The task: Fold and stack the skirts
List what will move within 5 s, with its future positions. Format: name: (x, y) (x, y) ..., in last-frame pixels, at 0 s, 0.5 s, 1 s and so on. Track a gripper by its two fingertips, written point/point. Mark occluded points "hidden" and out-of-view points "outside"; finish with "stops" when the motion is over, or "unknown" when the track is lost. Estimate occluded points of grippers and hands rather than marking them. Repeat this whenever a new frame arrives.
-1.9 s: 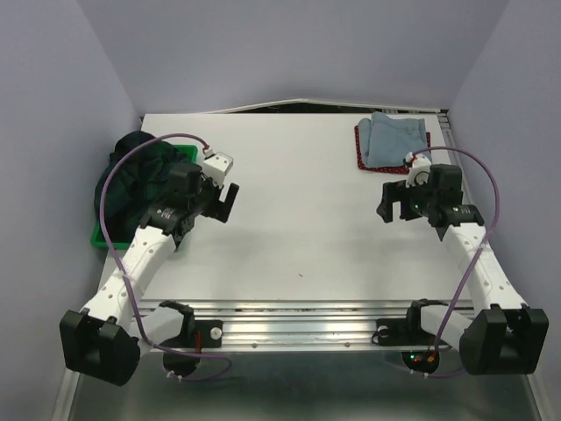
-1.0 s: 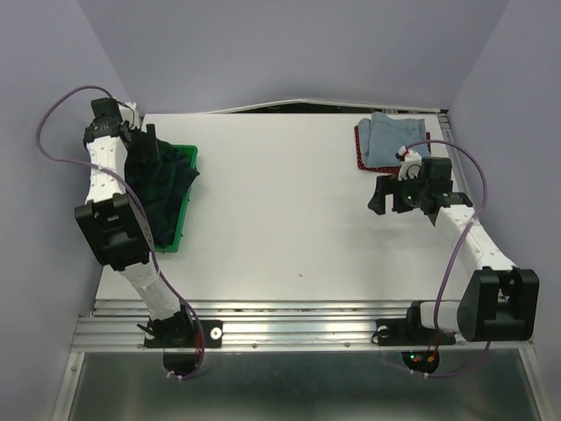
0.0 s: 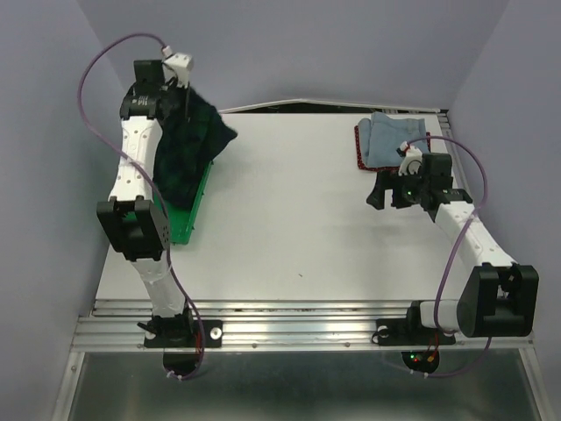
green plaid skirt: (182, 145) (302, 127) (274, 208) (270, 217) (270, 217) (270, 217) (263, 209) (273, 202) (281, 199) (284, 192) (287, 184)
robot's left gripper: (187, 113)/(187, 113) (268, 108)/(268, 108) (268, 208)/(271, 211) (221, 166)/(236, 174) (197, 180)/(211, 184) (199, 163)/(216, 173) (208, 229)/(218, 246) (221, 206)/(234, 220) (238, 205)/(253, 217) (253, 218)/(257, 220) (241, 200)/(241, 200)
robot's right gripper: (367, 199)/(390, 196) (379, 173)/(404, 173) (382, 185)/(401, 183) (346, 221)/(358, 211) (324, 259)/(332, 240) (313, 248)/(317, 234) (299, 194)/(299, 194) (319, 151)/(319, 151) (324, 145)/(324, 145) (331, 140)/(331, 140) (347, 161)/(351, 159)

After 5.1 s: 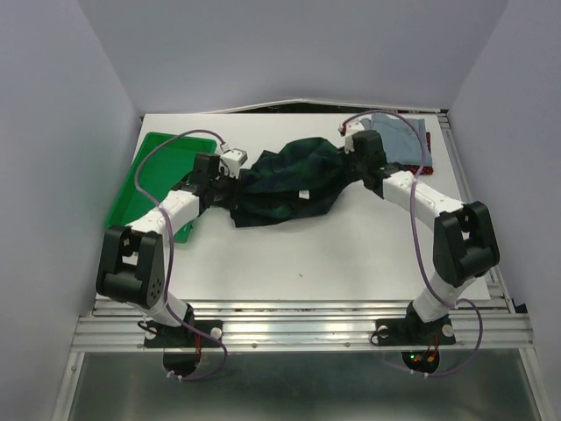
robot's left gripper: (241, 199)/(241, 199) (237, 195)/(237, 195) (236, 187)/(236, 187) (236, 191)/(236, 191) (237, 193)/(239, 194) (236, 191)/(238, 193) (235, 192)/(237, 193) (214, 174)/(229, 185) (221, 202)/(227, 223) (236, 194)/(240, 215) (246, 191)/(247, 198)
robot's right gripper: (349, 169)/(355, 166) (354, 195)/(366, 190) (368, 198)/(379, 181) (346, 216)/(350, 196) (349, 192)/(349, 192) (349, 199)/(357, 173) (345, 197)/(348, 180) (345, 186)/(345, 186) (347, 187)/(347, 187) stops

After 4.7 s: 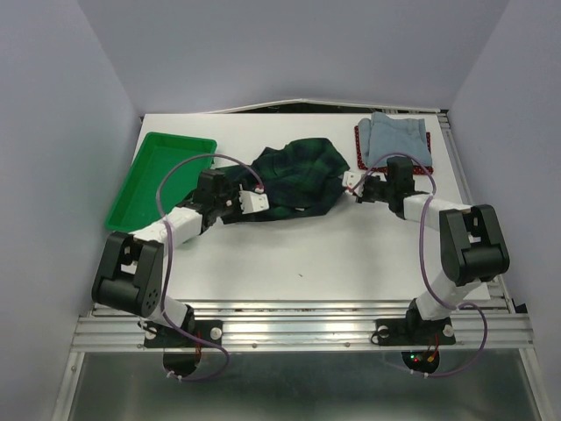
green plaid skirt: (286, 182) (287, 181) (288, 180) (296, 160) (305, 157) (316, 208) (330, 256) (336, 245) (334, 245) (332, 246) (296, 227)
robot's left gripper: (239, 192)/(243, 210) (246, 190)/(249, 204) (251, 198)/(252, 203) (239, 151)/(239, 151) (233, 103)/(233, 103) (227, 174)/(227, 174) (243, 178)/(256, 202) (220, 165)/(245, 177) (242, 212)/(259, 216) (261, 219)/(261, 219) (248, 148)/(251, 150)
robot's right gripper: (348, 185)/(348, 185) (350, 183)/(350, 183) (350, 183)/(350, 183) (364, 151)/(364, 151) (395, 83)/(395, 83) (419, 140)/(419, 140) (395, 178)/(397, 167) (386, 169)/(402, 145) (391, 222)/(399, 210) (390, 237)/(394, 231) (333, 240)/(335, 232)

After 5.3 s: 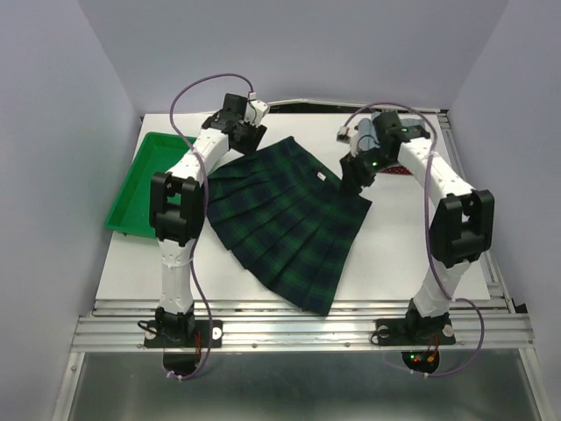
green plaid skirt: (283, 219) (283, 219) (288, 228) (292, 236) stops
robot's left gripper: (238, 143)/(254, 152) (241, 149)/(263, 162) (281, 136)/(302, 149) (297, 153)/(319, 166) (301, 160)/(324, 173) (299, 160)/(314, 169) (287, 175)/(305, 191) (311, 134)/(321, 154) (315, 143)/(322, 156) (310, 145)/(319, 162) (312, 157)/(312, 157)
robot's right gripper: (337, 197)/(343, 191) (339, 188)/(348, 184) (346, 217)/(346, 217) (342, 225)/(353, 224) (356, 226)/(358, 226) (353, 238)/(354, 238) (358, 227)/(365, 225) (361, 240)/(369, 238) (364, 246)/(372, 244) stops

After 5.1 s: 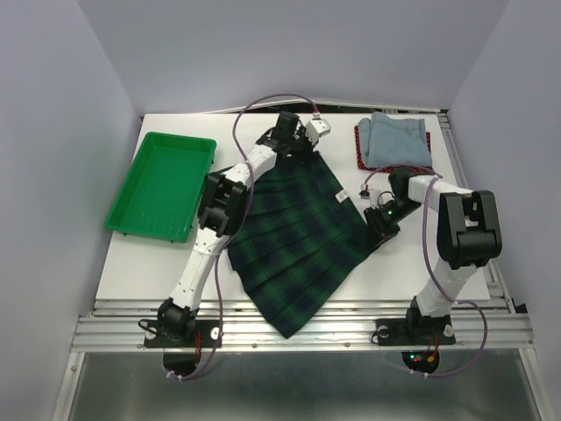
green plaid skirt: (293, 237) (291, 228) (290, 231) (290, 231) (295, 232) (299, 227) (295, 231) (297, 241) (300, 254) stops
robot's left gripper: (311, 154)/(311, 154) (301, 141)/(303, 142) (281, 130)/(297, 140) (271, 179)/(278, 187) (297, 198)/(301, 204) (309, 199)/(314, 208) (294, 192)/(301, 203) (283, 226)/(287, 235) (290, 230)/(294, 244) (259, 128)/(269, 141) (256, 167)/(263, 179)
robot's right gripper: (368, 249)/(370, 249) (367, 247)/(367, 247) (359, 246)/(371, 246) (366, 205)/(370, 205) (359, 240)/(360, 240) (354, 236)/(357, 236) (348, 202)/(353, 201) (347, 225)/(352, 224) (345, 231)/(353, 226) (331, 164)/(342, 153) (332, 183)/(339, 173)

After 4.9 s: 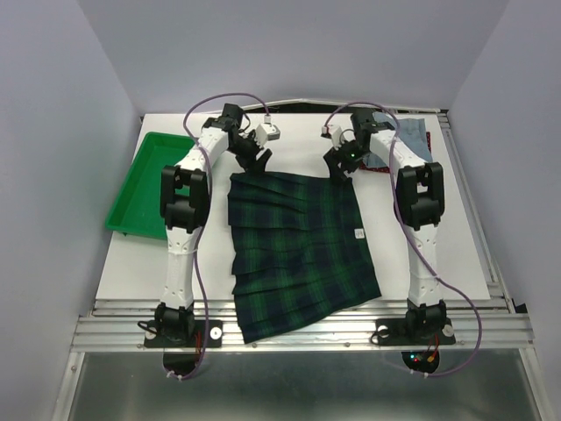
green plaid skirt: (299, 251) (295, 237) (290, 220) (289, 215) (292, 234) (290, 236) (293, 221) (292, 223) (291, 229) (288, 231) (283, 228)
robot's left gripper: (256, 164)/(264, 177) (257, 179)/(258, 181) (253, 134)/(253, 134) (247, 137)/(247, 137) (260, 232)/(260, 232) (257, 232)/(257, 232) (251, 187)/(251, 187) (249, 233)/(250, 235) (249, 201)/(264, 229) (269, 231)/(276, 243) (264, 233)/(268, 236)
robot's right gripper: (331, 183)/(341, 172) (335, 181)/(337, 179) (336, 153)/(336, 153) (341, 144)/(341, 144) (350, 213)/(350, 213) (346, 226)/(346, 226) (346, 182)/(346, 182) (344, 239)/(346, 228) (338, 213)/(355, 190) (339, 240)/(352, 238) (328, 215)/(340, 214)

